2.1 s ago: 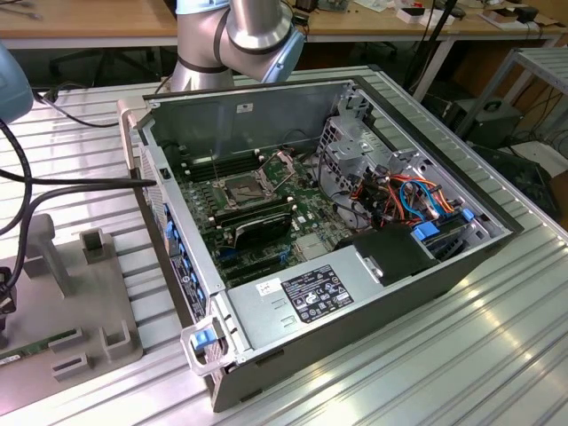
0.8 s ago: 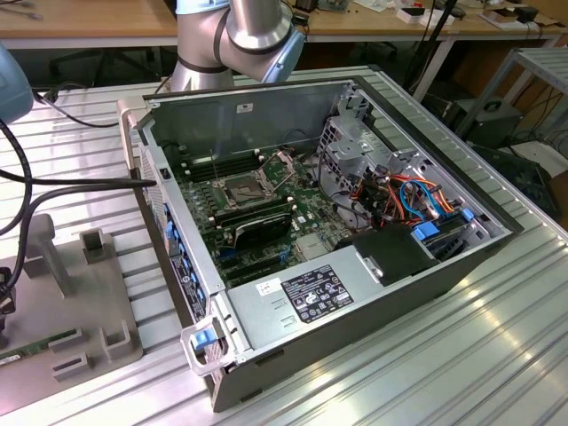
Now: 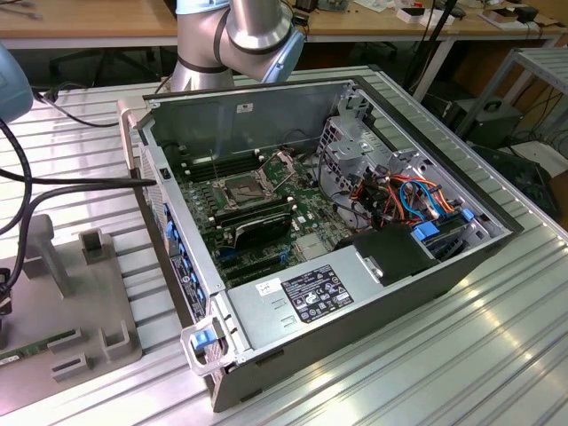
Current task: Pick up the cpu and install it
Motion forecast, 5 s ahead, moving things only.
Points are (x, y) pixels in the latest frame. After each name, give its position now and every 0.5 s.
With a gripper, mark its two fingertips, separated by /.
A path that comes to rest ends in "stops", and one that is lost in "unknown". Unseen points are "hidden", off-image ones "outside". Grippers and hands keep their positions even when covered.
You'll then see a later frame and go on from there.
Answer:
gripper: (3, 327)/outside (3, 327)/outside (3, 327)/outside (3, 327)/outside (3, 327)/outside (3, 327)/outside (3, 327)/outside (3, 326)/outside outside outside outside

